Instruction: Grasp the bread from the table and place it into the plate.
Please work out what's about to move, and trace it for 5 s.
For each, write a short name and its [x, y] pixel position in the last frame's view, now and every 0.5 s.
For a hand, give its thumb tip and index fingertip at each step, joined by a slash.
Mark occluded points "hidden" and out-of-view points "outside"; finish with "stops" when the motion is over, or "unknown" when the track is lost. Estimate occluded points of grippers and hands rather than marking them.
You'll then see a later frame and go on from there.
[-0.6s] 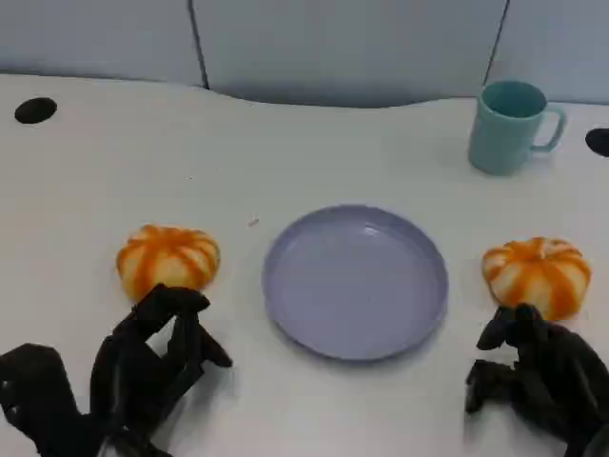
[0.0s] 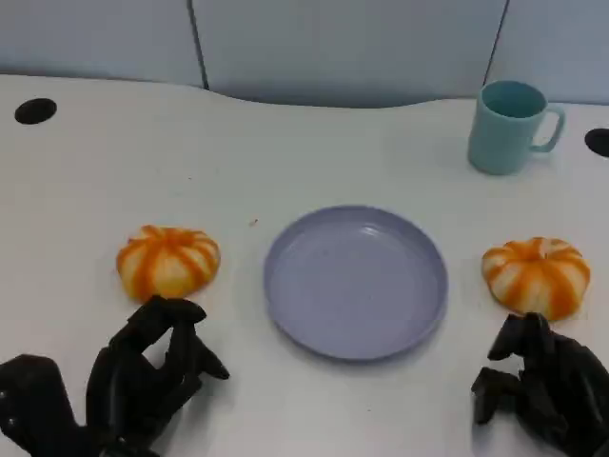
orange striped bread bun: [167, 264] [167, 264] [167, 264] [167, 264] [167, 264] [168, 264] [169, 264] [171, 264] [177, 259] [187, 251] [197, 244]
left robot hand: [226, 376]/[204, 315] [225, 368]/[204, 308] [223, 360]/[205, 301] [204, 342]/[204, 268] [186, 325]/[203, 235] [172, 308]/[203, 210] [178, 296]/[205, 219] [184, 285]/[208, 228] [194, 278]/[211, 231] [206, 276]/[215, 231] [218, 273]/[220, 230]
right robot hand: [481, 421]/[492, 357] [480, 421]/[491, 357] [479, 422]/[491, 358] [475, 420]/[487, 356] [472, 418]/[483, 355] [469, 418]/[480, 354] [471, 421]/[482, 356] stops

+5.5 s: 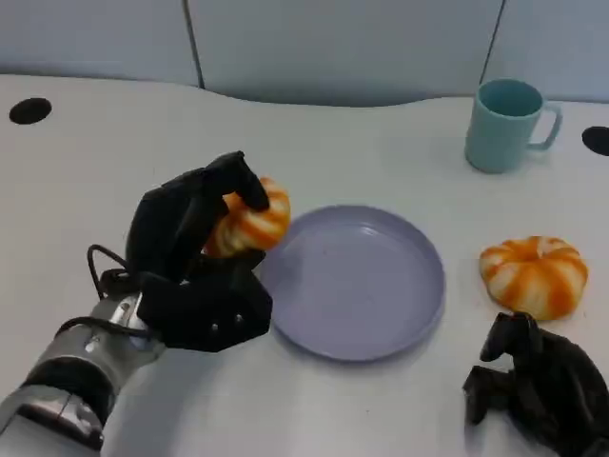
orange striped bread bun: [242, 219] [336, 237] [346, 257] [347, 279] [347, 288] stops
left robot hand: [261, 254]/[264, 206] [337, 274]/[362, 231] [338, 289]/[374, 254] [338, 299]/[387, 257] [346, 290]/[397, 216] [341, 269]/[372, 179] [299, 252]/[294, 179] [250, 294]/[225, 232] [231, 334]/[210, 270] [229, 351]/[211, 285] [226, 367]/[213, 300]
right robot hand: [472, 422]/[483, 358] [468, 422]/[479, 357] [465, 423]/[476, 358] [465, 423]/[476, 359] [465, 423]/[476, 359] [466, 423]/[476, 359] [466, 422]/[477, 359] [466, 425]/[477, 361] [471, 424]/[482, 360] [477, 419]/[489, 357] [484, 415]/[496, 353]

